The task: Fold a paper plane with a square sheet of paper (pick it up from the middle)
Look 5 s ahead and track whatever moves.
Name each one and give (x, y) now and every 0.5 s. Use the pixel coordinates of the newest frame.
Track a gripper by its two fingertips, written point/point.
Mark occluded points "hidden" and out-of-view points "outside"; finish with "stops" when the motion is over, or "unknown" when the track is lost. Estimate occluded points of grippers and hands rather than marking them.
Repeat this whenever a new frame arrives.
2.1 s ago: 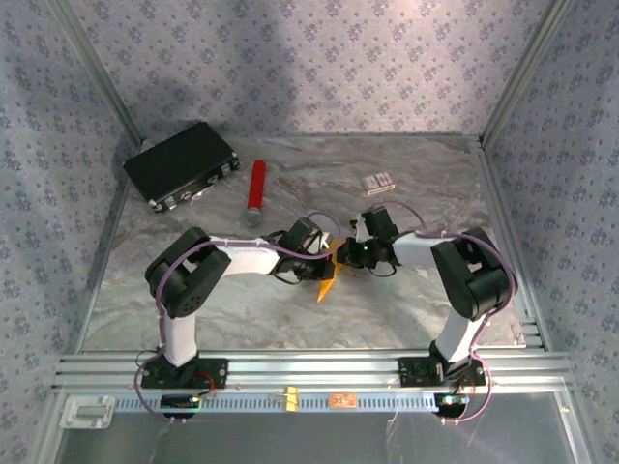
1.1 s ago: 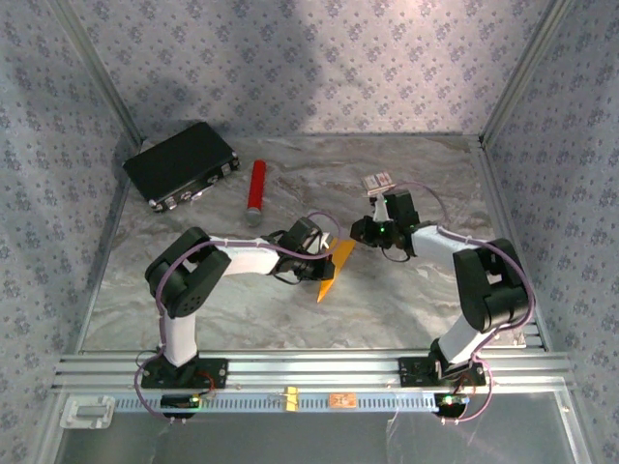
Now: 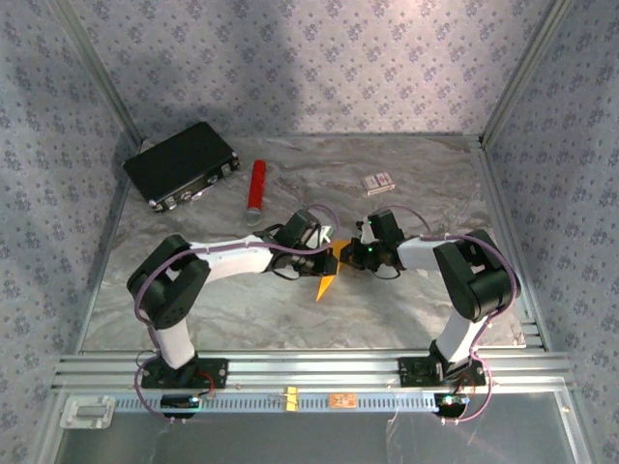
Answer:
robot's left gripper: (336, 271)/(337, 271) (332, 291)/(333, 291) (326, 298)/(327, 298) (323, 303)/(324, 303) (323, 298)/(324, 298) (340, 270)/(341, 270) (332, 284)/(333, 284) (322, 300)/(322, 300) (315, 298)/(316, 298) (315, 264)/(317, 263) (317, 264)/(321, 263)
robot's right gripper: (340, 259)/(341, 260) (341, 260)/(341, 260) (341, 260)/(341, 260) (341, 260)/(341, 260) (341, 259)/(341, 259) (341, 259)/(342, 259) (342, 259)/(342, 259) (342, 259)/(342, 259) (341, 258)/(342, 259) (344, 251)/(346, 252) (353, 259)/(357, 260)

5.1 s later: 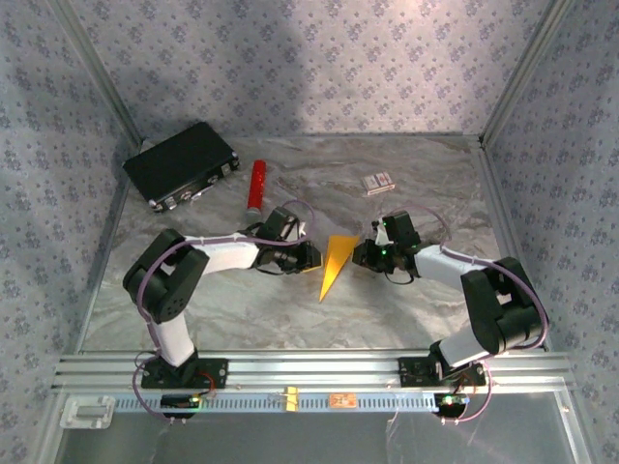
orange paper plane: (336, 259) (336, 259) (337, 259) (339, 259) (339, 259) (339, 254) (321, 256) (314, 260) stops
robot's left gripper: (317, 266)/(321, 265) (322, 268)/(326, 266) (324, 275)/(329, 273) (328, 277)/(333, 276) (331, 274)/(334, 273) (333, 270)/(334, 270) (314, 266)/(315, 266) (308, 268)/(309, 268) (307, 271)/(309, 271) stops

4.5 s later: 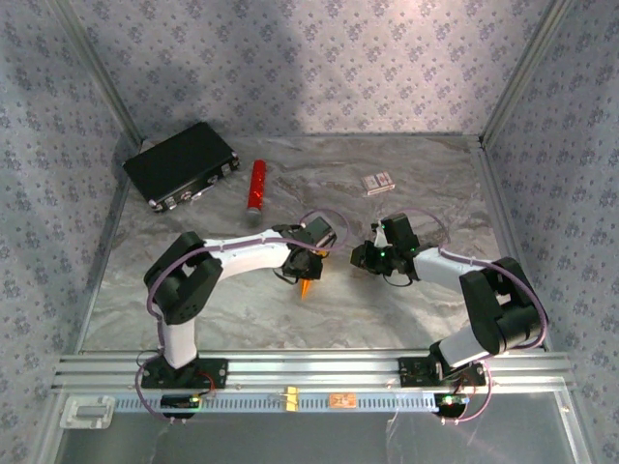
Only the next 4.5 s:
robot's left gripper: (306, 272)/(309, 273) (305, 274)/(309, 274) (305, 271)/(312, 272) (305, 268)/(317, 269) (304, 259)/(320, 259) (252, 230)/(280, 227) (163, 230)/(190, 220) (167, 230)/(193, 224) (172, 226)/(205, 221) (172, 226)/(205, 221)
robot's right gripper: (351, 260)/(356, 262) (351, 260)/(356, 262) (352, 260)/(356, 262) (361, 253)/(366, 255) (378, 249)/(386, 251) (426, 239)/(455, 248) (430, 243)/(461, 252) (411, 220)/(444, 221) stops

